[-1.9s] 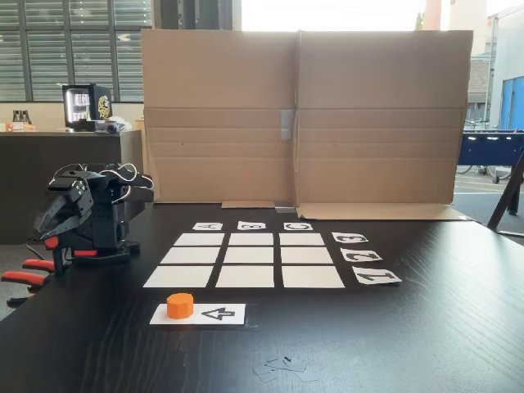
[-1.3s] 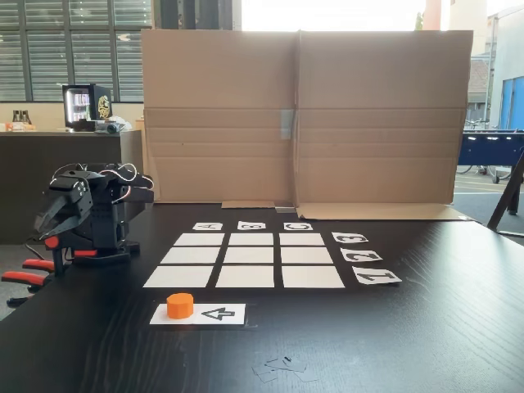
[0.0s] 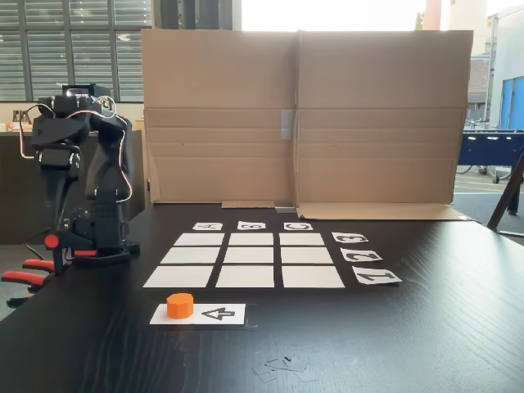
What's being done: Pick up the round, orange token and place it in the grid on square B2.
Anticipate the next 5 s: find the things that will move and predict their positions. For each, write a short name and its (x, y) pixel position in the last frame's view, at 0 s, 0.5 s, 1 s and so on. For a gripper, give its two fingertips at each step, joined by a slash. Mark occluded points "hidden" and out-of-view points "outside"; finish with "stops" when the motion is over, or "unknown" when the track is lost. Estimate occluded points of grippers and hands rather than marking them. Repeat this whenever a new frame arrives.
orange token: (180, 305) (180, 305) (180, 305) (180, 305) (180, 305) (180, 305) (182, 306) (186, 307) (188, 306) (196, 282) (218, 226)
black robot gripper: (51, 232)/(56, 230) (67, 245)/(89, 224) (84, 258)/(123, 217) (109, 273)/(166, 230) (140, 290)/(217, 255) (155, 300)/(233, 260) (166, 308)/(245, 266) (172, 314)/(230, 289) (175, 315)/(202, 314) (184, 290)/(209, 287) (208, 235)/(231, 227)

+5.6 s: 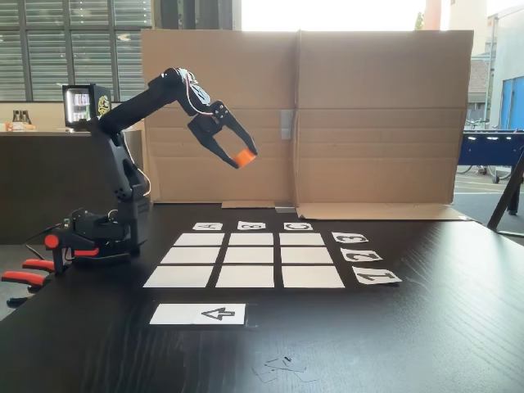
orange token: (244, 158) (243, 201) (246, 226) (248, 243) (246, 248) stops
black robot gripper: (237, 168)/(256, 155) (235, 208)/(255, 202) (237, 233)/(257, 230) (239, 250)/(259, 247) (236, 254)/(261, 248) (233, 248)/(273, 218) (210, 220)/(226, 170) (96, 204)/(88, 191) (34, 238)/(31, 224) stops

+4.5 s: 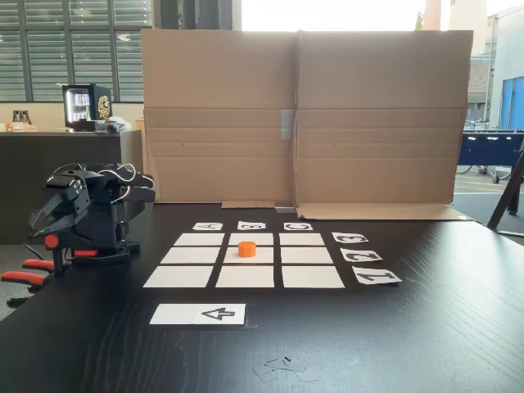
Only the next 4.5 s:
black robot gripper: (33, 238)/(30, 225) (33, 238)/(30, 225) (33, 238)/(30, 225) (33, 239)/(32, 227) (33, 240)/(33, 229) (35, 246)/(35, 238) stops

